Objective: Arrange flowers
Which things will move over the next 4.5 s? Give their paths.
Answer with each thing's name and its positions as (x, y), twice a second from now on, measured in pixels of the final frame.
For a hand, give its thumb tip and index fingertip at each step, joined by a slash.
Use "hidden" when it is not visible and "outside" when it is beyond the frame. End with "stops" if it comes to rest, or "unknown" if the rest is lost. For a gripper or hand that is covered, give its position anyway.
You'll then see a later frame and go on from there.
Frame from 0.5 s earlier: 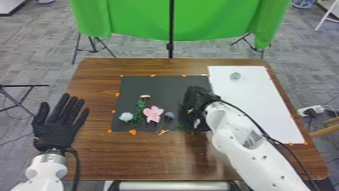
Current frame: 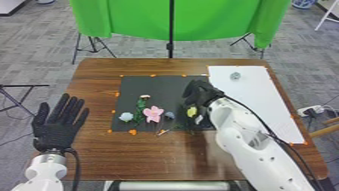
blue-green flower head: (235, 76) hidden hidden hidden hidden (202, 115) stops
left hand: (45, 103)/(66, 95) (49, 105)/(70, 96) (53, 106)/(73, 97) (51, 106)/(72, 98) (46, 104)/(68, 96) (43, 103)/(65, 94) (37, 102)/(59, 92) (30, 100)/(52, 91) (20, 101)/(44, 90) (11, 101)/(36, 90)
right hand: (186, 103)/(184, 96) (210, 94)/(207, 89) (234, 85)/(231, 82) (232, 85)/(228, 83) (210, 104)/(206, 101) (204, 115)/(199, 108) (204, 104)/(202, 94) (209, 89)/(206, 77) (226, 82)/(208, 68) (242, 75)/(209, 58)

